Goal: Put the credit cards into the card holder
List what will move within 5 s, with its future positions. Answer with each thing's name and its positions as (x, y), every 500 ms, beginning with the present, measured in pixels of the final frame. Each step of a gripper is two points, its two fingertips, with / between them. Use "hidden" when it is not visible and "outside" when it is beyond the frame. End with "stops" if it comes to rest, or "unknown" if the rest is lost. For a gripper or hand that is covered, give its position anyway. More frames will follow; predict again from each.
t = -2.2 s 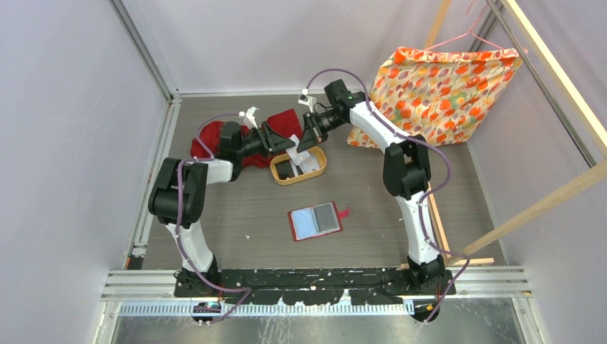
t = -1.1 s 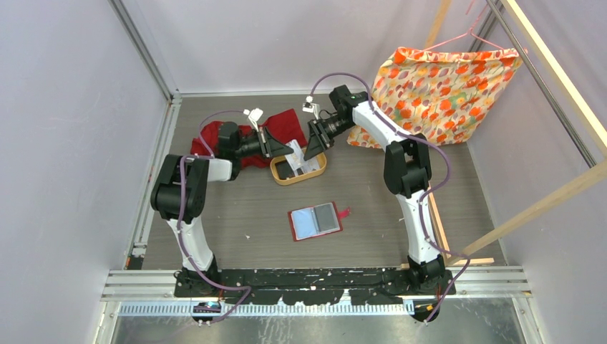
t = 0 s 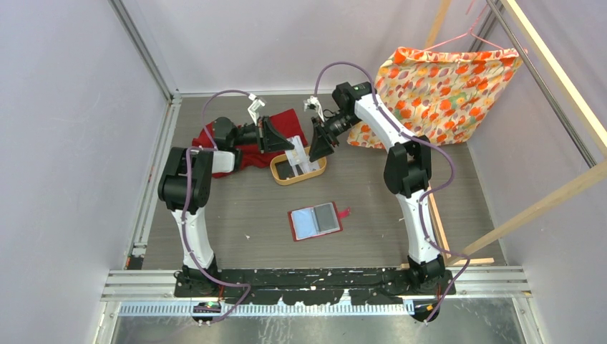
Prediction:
robot's right gripper: (310, 161)/(308, 156) (299, 145)/(300, 143) (296, 139)/(296, 138) (298, 139)/(298, 138) stops

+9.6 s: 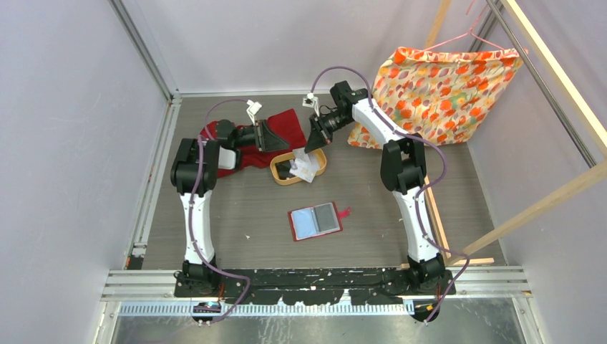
white credit card: (303, 162) (303, 159) (302, 154) (300, 147) (298, 149) (292, 153) (291, 174) (308, 207) (316, 204) (317, 203) (320, 197)
robot's left gripper: (289, 144)/(289, 146) (284, 142)/(285, 143) (282, 144)/(288, 146) (288, 148)/(292, 148) (302, 148)/(302, 148) (293, 148)/(293, 148) (295, 165)/(295, 165) (310, 205)/(310, 205) (323, 196)/(324, 196) (322, 193)/(324, 194) (304, 195)/(312, 202)
robot's right gripper: (305, 151)/(305, 151) (305, 150)/(305, 150) (304, 144)/(304, 144) (303, 137)/(303, 137) (299, 133)/(299, 133) (305, 141)/(307, 138) (328, 177)/(329, 166) (332, 209)/(332, 195) (320, 212)/(320, 201) (322, 210)/(322, 210) (329, 200)/(329, 200)

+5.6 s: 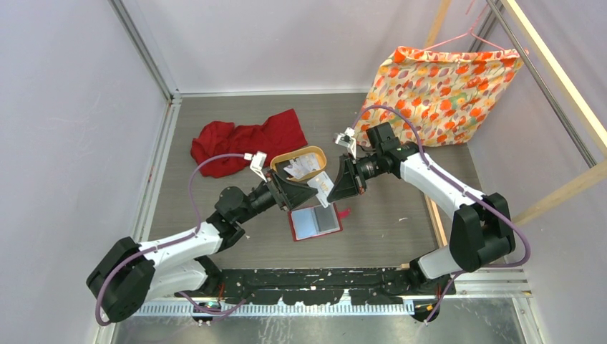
white credit card: (322, 189) (323, 190) (323, 190) (306, 210) (302, 222) (304, 219) stops
robot's left gripper: (313, 187)/(316, 189) (313, 185)/(315, 187) (315, 186)/(315, 186) (297, 204)/(297, 204) (292, 216)/(292, 216) (300, 211)/(301, 211) stops
robot's right gripper: (328, 199)/(328, 199) (327, 199)/(327, 199) (327, 200)/(327, 199) (339, 209)/(340, 200) (336, 217)/(337, 215) stops

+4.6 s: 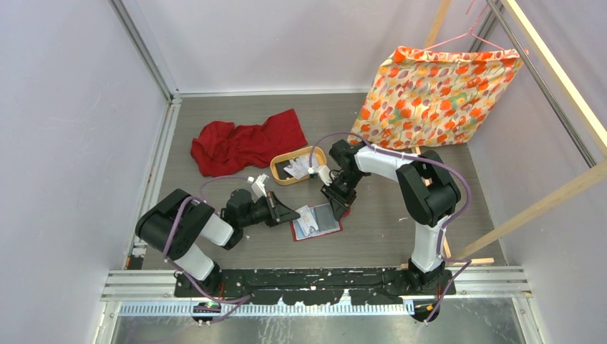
white credit card: (306, 220) (308, 218) (308, 219) (309, 220) (310, 220) (313, 221) (316, 220) (318, 220) stops
robot's left gripper: (299, 214)/(299, 214) (300, 211)/(300, 211) (299, 212)/(299, 212) (300, 214)/(300, 214) (301, 214)/(301, 213) (305, 215)/(305, 215) (308, 215)/(308, 215) (309, 216)/(309, 215) (313, 214)/(313, 214) stops

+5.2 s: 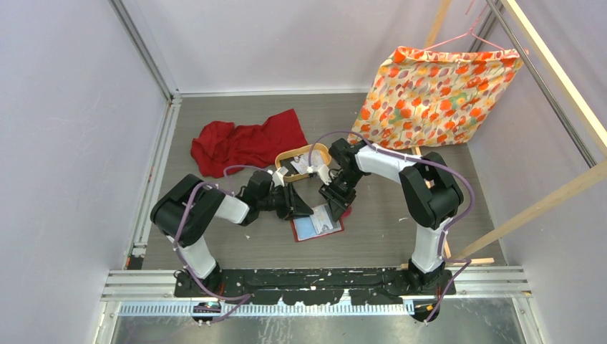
white credit card: (322, 220) (322, 220) (322, 220) (324, 219) (327, 218) (330, 218) (333, 218) stops
robot's left gripper: (309, 214)/(313, 211) (309, 218)/(311, 217) (304, 222)/(304, 222) (313, 221)/(313, 221) (318, 219)/(318, 218) (319, 218)/(320, 218) (324, 219)/(324, 219) (327, 220)/(327, 220) (312, 221)/(314, 221) (277, 196)/(297, 202) (264, 176)/(288, 187)
robot's right gripper: (335, 220)/(338, 215) (335, 220)/(338, 215) (334, 220)/(338, 215) (334, 220)/(338, 215) (334, 220)/(338, 215) (342, 211)/(342, 211) (345, 214)/(345, 214) (345, 214)/(345, 214) (344, 206)/(344, 206) (364, 181)/(368, 174) (372, 181)/(386, 158)

